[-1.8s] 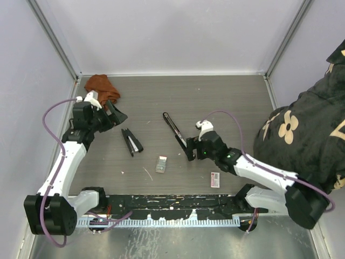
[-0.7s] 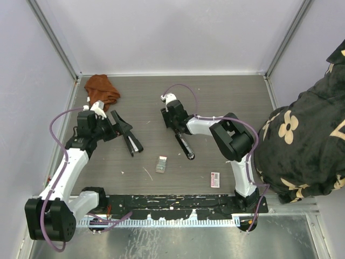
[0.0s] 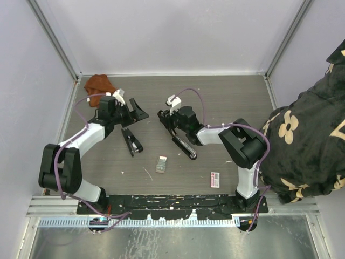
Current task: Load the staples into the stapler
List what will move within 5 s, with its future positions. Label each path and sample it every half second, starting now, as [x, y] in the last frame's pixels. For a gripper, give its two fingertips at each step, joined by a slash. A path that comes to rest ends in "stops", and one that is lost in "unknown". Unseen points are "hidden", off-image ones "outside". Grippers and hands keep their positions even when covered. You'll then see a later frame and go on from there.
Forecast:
black stapler: [177, 135] [177, 137] [177, 137] [176, 138] [175, 142] [176, 144] [177, 146] [178, 148] stops
robot's left gripper: [137, 121]/[149, 116] [153, 115]/[163, 111] [159, 118]/[165, 116] [161, 117]/[166, 118] [165, 120]/[170, 123] [169, 123]/[174, 127] [171, 128]/[175, 132] [172, 131]/[176, 135] [173, 132]/[177, 136] [174, 134]/[181, 140] [173, 133]/[184, 141]
robot's right gripper: [161, 119]/[165, 117] [159, 121]/[163, 118] [159, 121]/[163, 118] [160, 125]/[172, 116] [174, 149]/[185, 141] [182, 152]/[185, 150] stops

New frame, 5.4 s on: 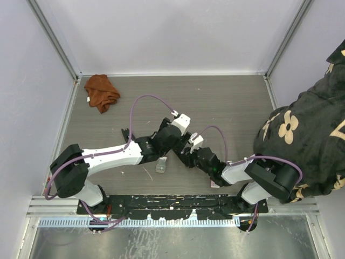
black stapler: [179, 151] [179, 152] [179, 152] [178, 151] [178, 151] [173, 146] [166, 137] [164, 134] [170, 142] [168, 141] [167, 141]
robot's left gripper: [170, 132]/[184, 142] [172, 144]/[183, 157] [163, 139]/[176, 150] [149, 133]/[165, 139] [138, 139]/[154, 139] [137, 142]/[153, 141] [136, 142]/[152, 140] [135, 140]/[150, 137] [142, 135]/[156, 131] [151, 136]/[163, 131] [157, 134]/[166, 127]
robot's right gripper: [181, 154]/[184, 152] [181, 155]/[184, 153] [178, 158]/[189, 150] [181, 153]/[197, 144] [178, 155]/[192, 147] [170, 153]/[182, 144] [163, 142]/[175, 134] [164, 138]/[169, 134] [171, 147]/[176, 144] [169, 145]/[174, 141] [167, 145]/[171, 141]

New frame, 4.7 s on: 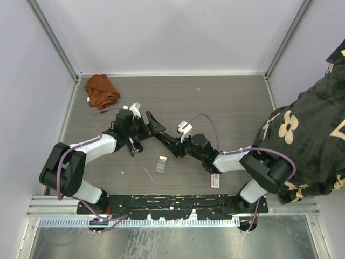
black stapler: [167, 141] [167, 141] [166, 142] [165, 142] [165, 142] [166, 142] [168, 143] [168, 143] [167, 142] [166, 139] [167, 133]
robot's left gripper: [154, 134]/[165, 128] [158, 134]/[167, 127] [161, 135]/[166, 130] [160, 135]/[164, 131] [160, 137]/[164, 133] [160, 134]/[163, 131] [163, 136]/[165, 135] [164, 136]/[165, 136] [164, 135]/[165, 134] [162, 135]/[163, 134] [125, 120]/[139, 117]
robot's right gripper: [168, 146]/[173, 142] [166, 145]/[171, 140] [165, 145]/[170, 141] [163, 144]/[168, 140] [160, 147]/[171, 137] [173, 140]/[184, 131] [171, 153]/[175, 144] [170, 154]/[171, 149] [169, 156]/[170, 149] [169, 155]/[169, 150] [168, 144]/[176, 141]

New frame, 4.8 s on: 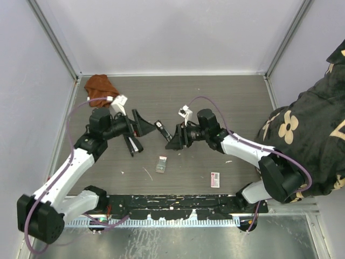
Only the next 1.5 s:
black stapler: [165, 133] [171, 134] [176, 134] [178, 134]
robot's left gripper: [143, 126]/[155, 126] [115, 129]/[130, 123] [108, 142]/[124, 135] [100, 135]/[116, 127]
robot's right gripper: [166, 147]/[171, 144] [174, 145]/[184, 142] [173, 143]/[187, 138] [181, 131]/[198, 127]

